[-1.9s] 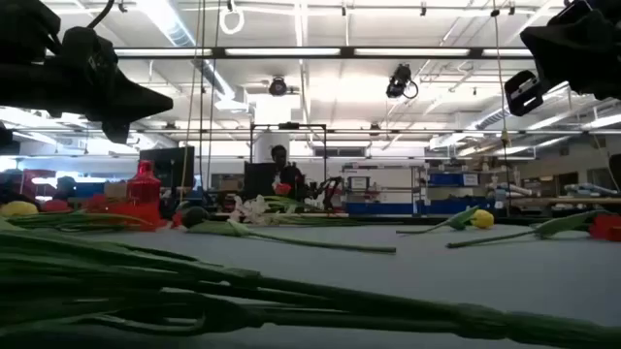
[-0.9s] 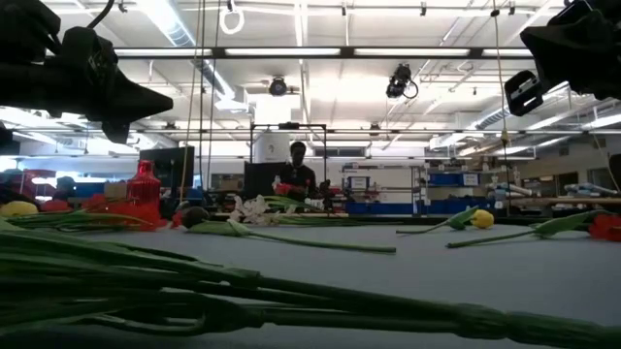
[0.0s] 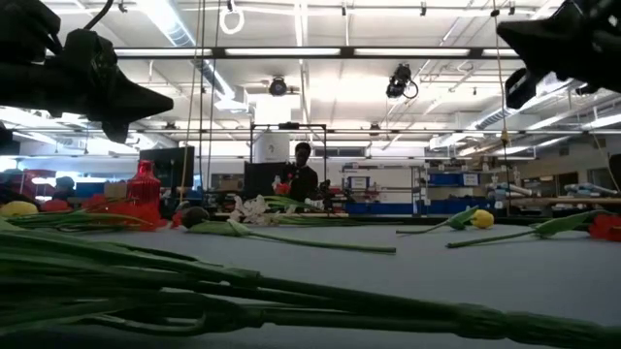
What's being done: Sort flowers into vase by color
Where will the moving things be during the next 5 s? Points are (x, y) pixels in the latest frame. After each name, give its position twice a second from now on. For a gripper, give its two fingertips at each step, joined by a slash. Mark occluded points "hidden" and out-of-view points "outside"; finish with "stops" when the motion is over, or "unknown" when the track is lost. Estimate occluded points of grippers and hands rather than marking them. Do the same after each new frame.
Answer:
yellow tulip: (456, 221) (456, 221) (456, 221) (456, 221) (456, 221) (456, 221) (456, 221) (444, 215) (397, 166) (340, 83) (300, 46)
robot's left gripper: (172, 107)/(171, 105) (172, 105)/(172, 103) (173, 104)/(172, 100) (178, 102)/(179, 92) (190, 106)/(193, 91) (193, 118)/(200, 106) (195, 122)/(200, 112) (193, 124)/(201, 111) (221, 96)/(226, 79) (254, 69)/(255, 49) (267, 41)/(267, 9)
robot's right gripper: (495, 29)/(493, 31) outside/(501, 0) (465, 77)/(465, 79) (444, 115)/(447, 121) (447, 160)/(467, 176) (465, 207)/(488, 216) (443, 223)/(464, 232) (437, 225)/(440, 226) (377, 159)/(377, 160) (324, 55)/(325, 57) (295, 12)/(295, 15)

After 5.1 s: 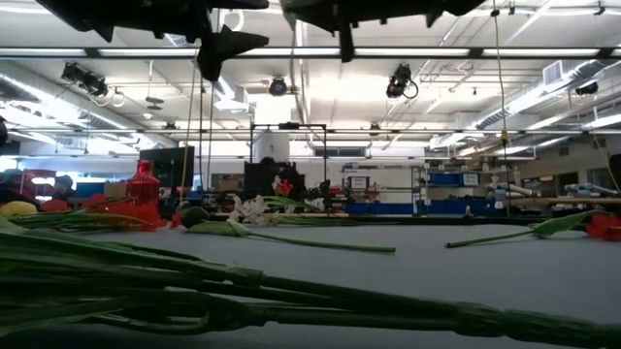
yellow tulip: (293, 41) (271, 31) (269, 30) (268, 29) (268, 29) (248, 35) (213, 59) (180, 61) (162, 73) (147, 83) (149, 87)
robot's left gripper: (269, 40)/(268, 5) (269, 44)/(267, 7) (269, 40)/(265, 4) (269, 13)/outside (290, 10)/outside (275, 14)/(275, 13) (223, 66)/(224, 66) (189, 61)/(189, 61) (173, 78)/(174, 78) (157, 83)/(157, 83) (159, 90)/(160, 90)
robot's right gripper: (284, 9)/(285, 12) outside outside outside outside outside outside (410, 18)/(411, 29) (379, 40)/(382, 49) (370, 47)/(373, 56) (371, 48)/(373, 57)

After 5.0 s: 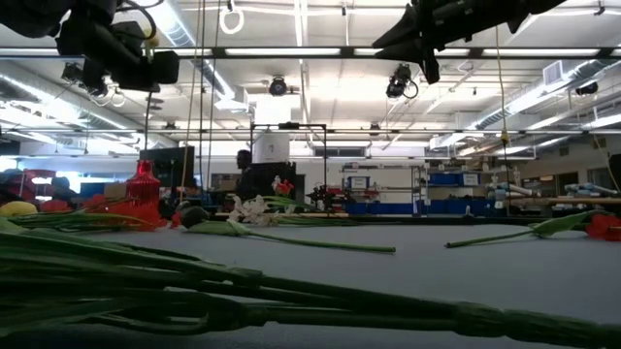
yellow tulip: (149, 87) (147, 109) (145, 130) stops
robot's left gripper: (159, 90)/(160, 90) (152, 106)/(156, 105) (144, 124)/(157, 121) (132, 122)/(152, 119) (119, 120)/(141, 113) (173, 120)/(191, 106) (199, 135)/(218, 122) (237, 131)/(255, 111) (232, 113)/(243, 87) (183, 123)/(193, 96) (151, 119)/(160, 93)
robot's right gripper: (371, 48)/(373, 57) (371, 46)/(373, 56) (374, 55)/(376, 64) (417, 119)/(425, 126) (445, 132)/(462, 144) (460, 126)/(481, 141) (433, 122)/(449, 137) (473, 127)/(497, 141) (530, 183)/(573, 187) (538, 208)/(586, 211) (618, 179)/outside

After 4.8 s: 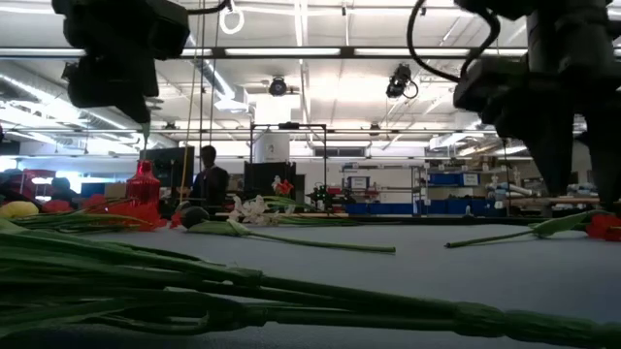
white flower bunch: (286, 216) (286, 216) (286, 216) (286, 216) (286, 216) (288, 216) (289, 168) (290, 120) (289, 83) (284, 63) (279, 43)
robot's left gripper: (145, 119)/(154, 94) (152, 120)/(162, 97) (157, 130)/(172, 111) (218, 129)/(236, 112) (222, 132)/(241, 116) (218, 135)/(238, 120) (218, 137)/(237, 123) (241, 118)/(257, 101) (249, 80)/(266, 54) (269, 37)/(281, 10) (276, 17)/(277, 15)
robot's right gripper: (567, 194)/outside (544, 193)/(603, 203) (379, 163)/(396, 176) (367, 183)/(371, 186) (346, 208)/(348, 207) (341, 224)/(343, 222) (352, 226)/(353, 226) (332, 166)/(332, 167) (307, 79)/(307, 79) (287, 46)/(287, 47) (284, 39)/(284, 40)

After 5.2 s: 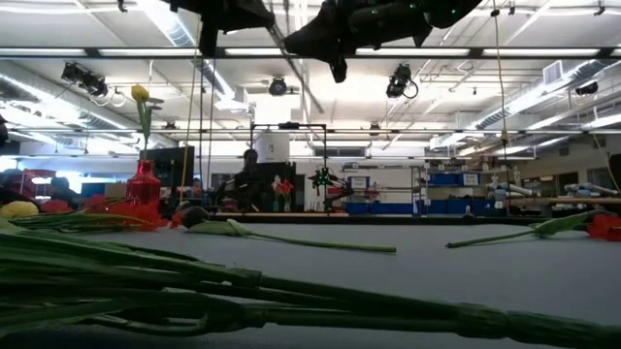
white flower bunch: (278, 35) (214, 45) (151, 54) (145, 64) (144, 79) (145, 98) (140, 109) (139, 114) stops
robot's left gripper: (273, 22)/(273, 21) (197, 54)/(197, 54) (153, 65)/(153, 65) (145, 76)/(145, 76) (142, 90)/(144, 91) (142, 104)/(154, 104) (133, 98)/(154, 96) (92, 86)/(115, 82) (146, 98)/(166, 88) (128, 146)/(151, 138) (100, 162)/(131, 150)
robot's right gripper: (285, 42)/(286, 48) (318, 104)/(324, 115) (325, 111)/(331, 120) (330, 114)/(336, 123) (331, 115)/(338, 124) (335, 121)/(343, 130) (338, 124)/(348, 137) (334, 111)/(343, 128) (340, 121)/(350, 136) (354, 128)/(365, 144) (361, 116)/(369, 136)

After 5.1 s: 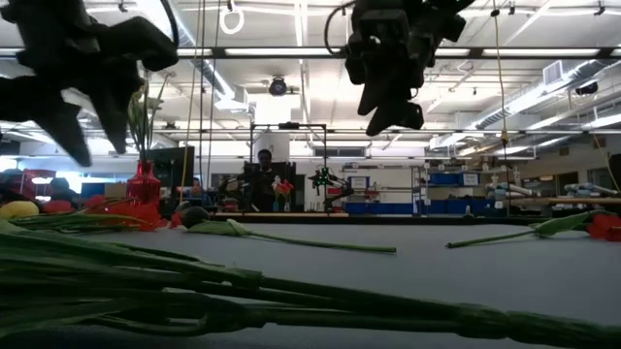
leafy green flower stem bunch: (213, 294) (213, 294) (213, 294) (213, 294) (213, 294) (213, 294) (213, 294) (213, 293) (213, 289) (168, 202) (121, 97)
robot's left gripper: (87, 164)/(120, 151) (6, 174)/(39, 167) outside outside outside outside/(6, 205) (62, 119)/(66, 93) (101, 62)/(83, 23) (110, 62)/(91, 26) (102, 63)/(97, 22) outside
robot's right gripper: (361, 112)/(369, 132) (330, 77)/(344, 104) (337, 34)/(362, 71) outside/(404, 31) (399, 19)/(433, 59) (388, 15)/(422, 55) outside/(303, 34) (108, 110)/(153, 168) (170, 322)/(199, 304) (216, 272)/(219, 273) (233, 100)/(236, 102)

